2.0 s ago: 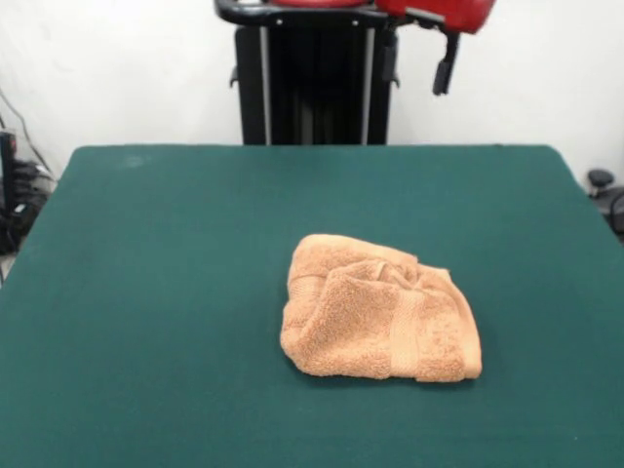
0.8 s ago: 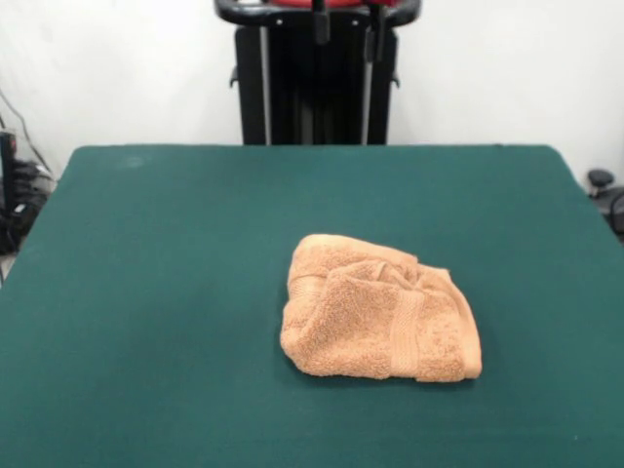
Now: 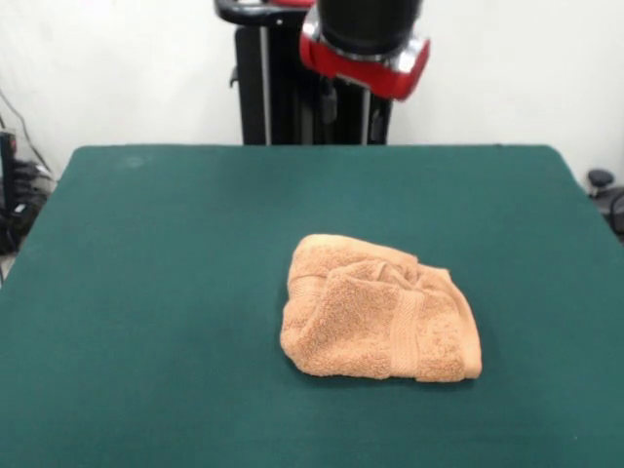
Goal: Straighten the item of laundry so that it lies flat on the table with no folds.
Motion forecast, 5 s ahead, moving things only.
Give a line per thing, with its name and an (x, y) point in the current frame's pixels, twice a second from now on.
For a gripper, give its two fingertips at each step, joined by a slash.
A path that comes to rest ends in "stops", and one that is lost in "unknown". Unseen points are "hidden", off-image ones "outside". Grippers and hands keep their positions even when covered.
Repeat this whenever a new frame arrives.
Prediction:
gripper: (372, 137)/(336, 122) (376, 189)/(340, 174) (401, 221)/(364, 206) (433, 203)/(393, 188) (461, 137)/(414, 123) (465, 44)/(416, 30) outside outside outside (448, 36)/(403, 21) (442, 66)/(397, 51)

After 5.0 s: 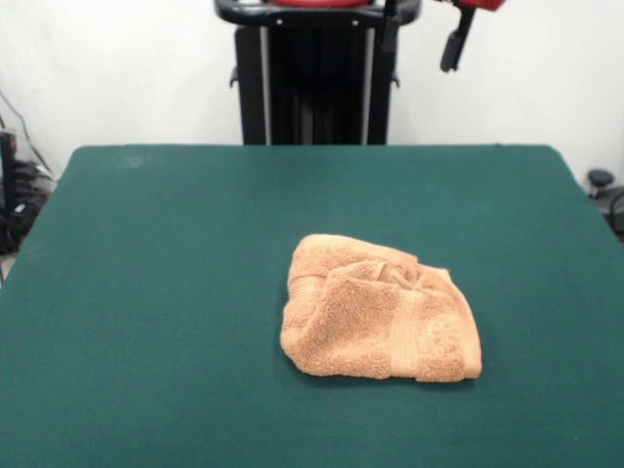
gripper: (442, 66)/(397, 51) (436, 66)/(392, 51) (436, 69)/(391, 54) (417, 121)/(375, 105) (375, 195)/(336, 178) (384, 253)/(346, 236) (405, 259)/(366, 242) (422, 249)/(380, 232) (427, 248)/(383, 231) (423, 281)/(377, 263) (425, 290)/(380, 272)

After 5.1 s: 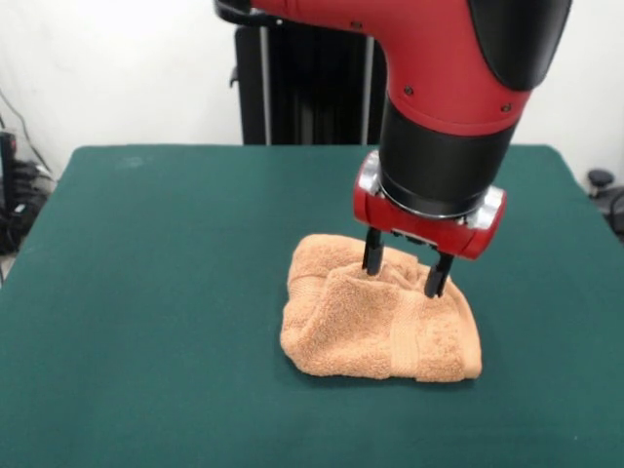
gripper: (426, 292)/(381, 275) (437, 346)/(392, 327) (436, 367)/(391, 345) (429, 367)/(385, 345) (414, 335)/(370, 313) (396, 267)/(351, 246) (373, 212)/(333, 191) (364, 213)/(329, 193) (361, 226)/(329, 208) (361, 235)/(331, 217) (368, 245)/(340, 228)

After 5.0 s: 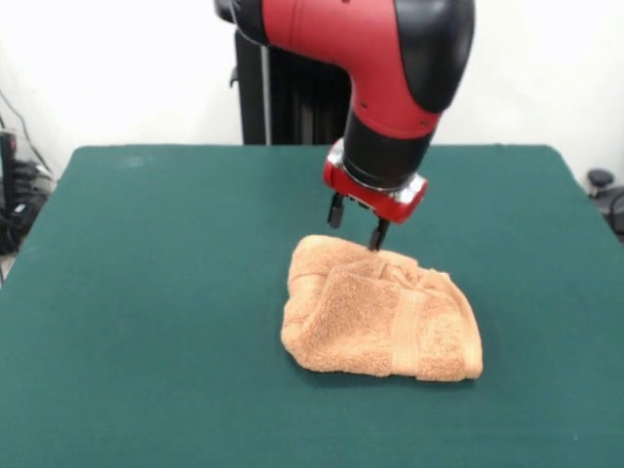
gripper: (368, 245)/(340, 228) (374, 258)/(346, 241) (374, 258)/(346, 241) (382, 240)/(353, 223) (391, 232)/(359, 214) (401, 239)/(367, 221) (405, 240)/(372, 222) (403, 245)/(369, 227) (393, 266)/(359, 248) (388, 264)/(356, 246) (386, 266)/(354, 248)

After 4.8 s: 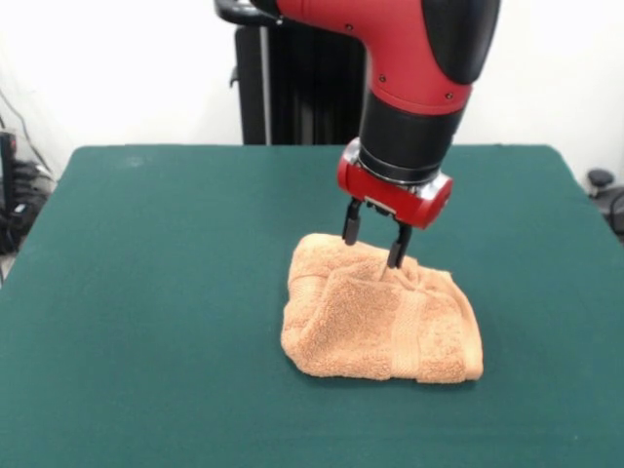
orange towel: (377, 314) (377, 314) (378, 314) (378, 314) (379, 312) (380, 309) (380, 306) (383, 299) (395, 267) (426, 200) (452, 155)
gripper: (388, 263)/(355, 245) (378, 277)/(348, 259) (371, 293)/(341, 275) (371, 291)/(342, 274) (373, 286)/(343, 269) (363, 258)/(363, 258) (367, 256)/(367, 256) (373, 244)/(373, 244) (402, 156)/(402, 156) (424, 71)/(424, 71) (444, 8)/(444, 8)

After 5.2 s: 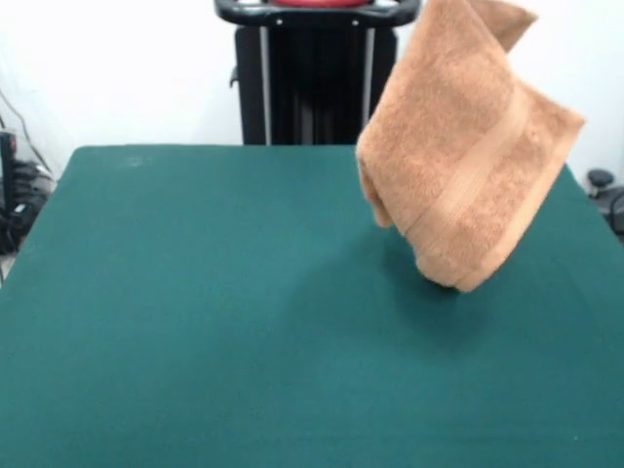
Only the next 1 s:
orange towel: (462, 142) (434, 123) (429, 86)

